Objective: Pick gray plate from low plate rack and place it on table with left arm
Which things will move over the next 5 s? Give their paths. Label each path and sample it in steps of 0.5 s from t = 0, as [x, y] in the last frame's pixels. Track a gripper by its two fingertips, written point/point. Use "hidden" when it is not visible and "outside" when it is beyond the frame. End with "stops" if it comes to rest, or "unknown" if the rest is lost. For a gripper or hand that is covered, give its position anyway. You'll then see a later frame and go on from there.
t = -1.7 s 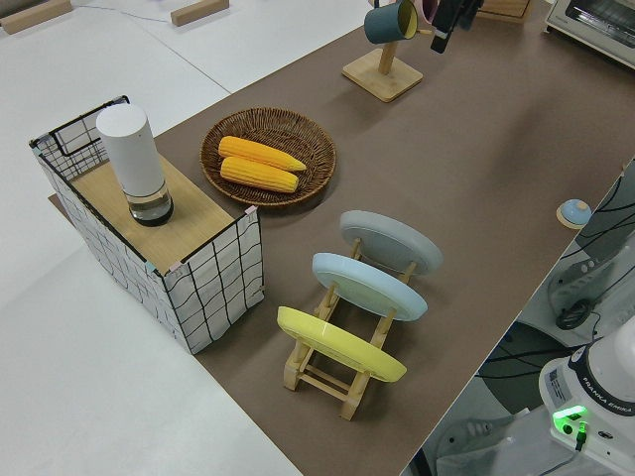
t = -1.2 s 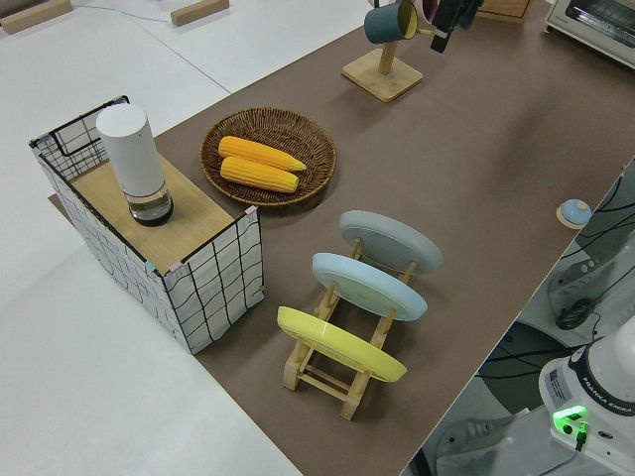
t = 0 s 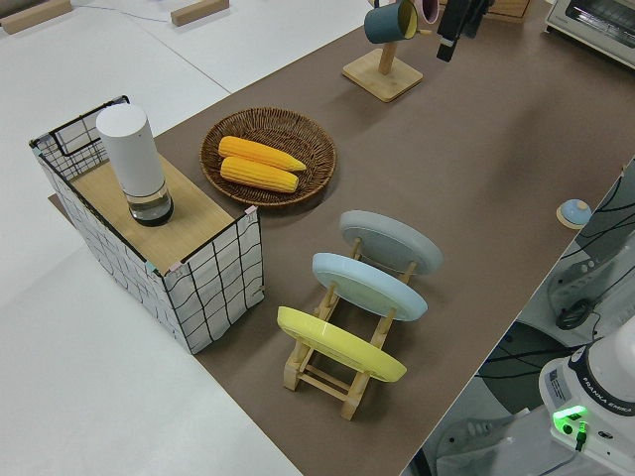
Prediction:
black robot gripper: [443, 59]/[470, 36] [426, 84]/[454, 63] [408, 108]/[438, 90] [389, 142]/[421, 124] [370, 181]/[404, 163] [350, 221]/[387, 202] [353, 232]/[381, 216] [362, 236]/[376, 225] [367, 234]/[376, 226] [369, 230]/[377, 223] [371, 224]/[379, 217]

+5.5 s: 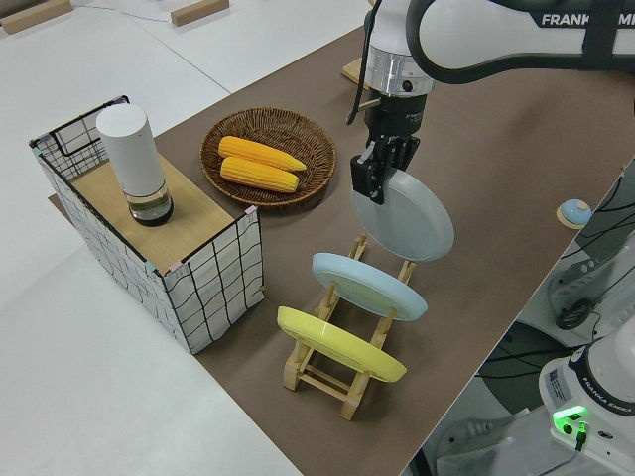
gray plate: [402, 214] [426, 190] [450, 166] [455, 170] [447, 192] [446, 203] [448, 206] [450, 210] [452, 212] [454, 213] [456, 215]
black robot gripper: [378, 201]/[385, 193] [400, 180]/[407, 172] [422, 159]/[429, 151] [426, 164]/[433, 156] [419, 187]/[426, 179] [418, 199]/[425, 191] [420, 204]/[427, 195] [421, 209]/[429, 199] [413, 202]/[429, 186] [403, 192]/[428, 168] [392, 181]/[427, 151]

